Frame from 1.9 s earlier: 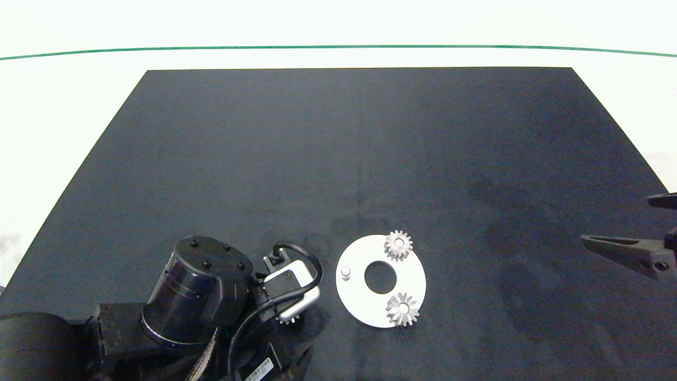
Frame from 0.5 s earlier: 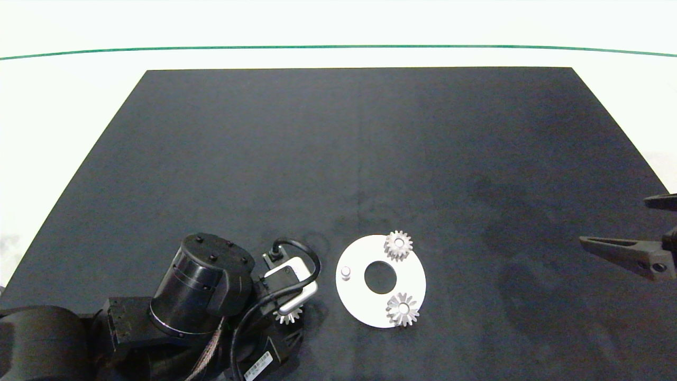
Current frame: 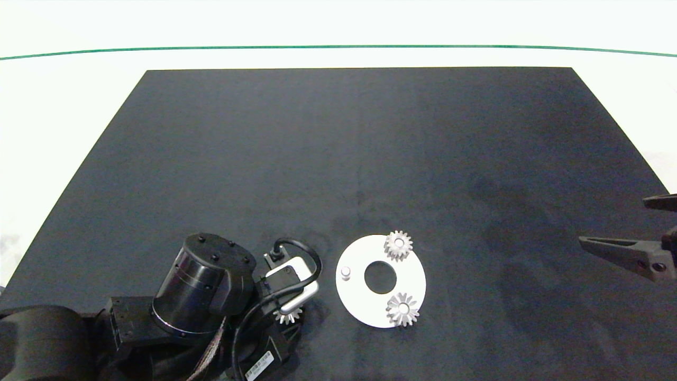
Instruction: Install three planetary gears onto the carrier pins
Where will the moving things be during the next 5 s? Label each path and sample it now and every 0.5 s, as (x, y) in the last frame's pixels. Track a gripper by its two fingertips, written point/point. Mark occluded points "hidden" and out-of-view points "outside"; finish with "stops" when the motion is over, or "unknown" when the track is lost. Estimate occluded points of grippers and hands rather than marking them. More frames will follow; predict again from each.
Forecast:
left gripper: (301, 325)/(277, 300) (301, 323)/(281, 302) (299, 324)/(280, 303) (292, 328)/(272, 306) (282, 326)/(263, 304) (285, 324)/(259, 299) (290, 327)/(256, 293) (298, 339)/(255, 289) (304, 346)/(255, 287) (303, 341)/(261, 291) (302, 336)/(265, 296)

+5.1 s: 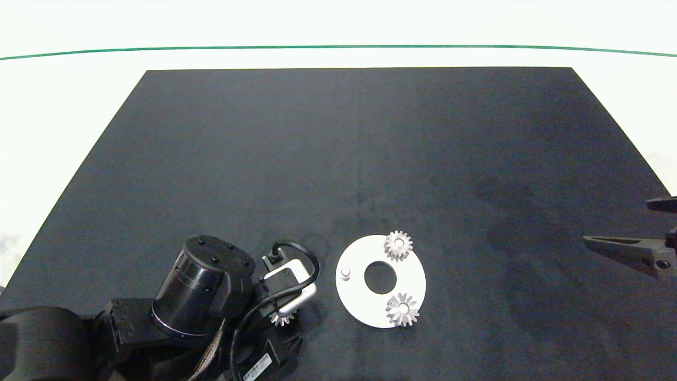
small silver planetary gear: (281, 311) (281, 311) (284, 314) (283, 315) (283, 315) (286, 311) (292, 305) (306, 299) (323, 286) (339, 274) (350, 271)
left gripper: (301, 336)/(266, 296) (299, 328)/(272, 301) (295, 327)/(275, 305) (295, 327)/(275, 305) (295, 328)/(274, 306) (299, 323)/(277, 302) (306, 315)/(282, 295) (318, 310)/(296, 289) (334, 299)/(313, 276) (350, 288)/(330, 264) (360, 284)/(340, 261)
right gripper: (583, 238)/(646, 202) (583, 237)/(646, 201) (582, 237)/(645, 201) (582, 238)/(645, 202) (582, 238)/(644, 202) (583, 238)/(646, 202) (586, 238)/(650, 202) (592, 235)/(654, 198) (596, 230)/(659, 193) (601, 225)/(665, 188) (607, 214)/(672, 177)

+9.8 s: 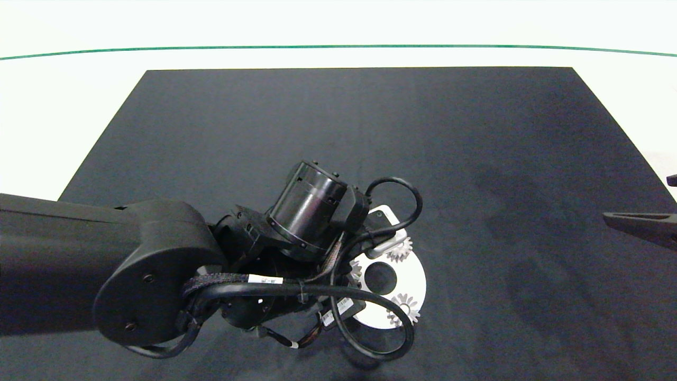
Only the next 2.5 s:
left gripper: (358, 285)/(337, 262) (358, 286)/(338, 264) (359, 287)/(338, 265) (358, 291)/(334, 262) (353, 294)/(319, 253) (294, 261)/(247, 218)
right gripper: (603, 215)/(666, 178) (603, 214)/(667, 178) (603, 214)/(667, 178) (603, 215)/(667, 178) (606, 213)/(670, 180) (624, 208)/(675, 174)

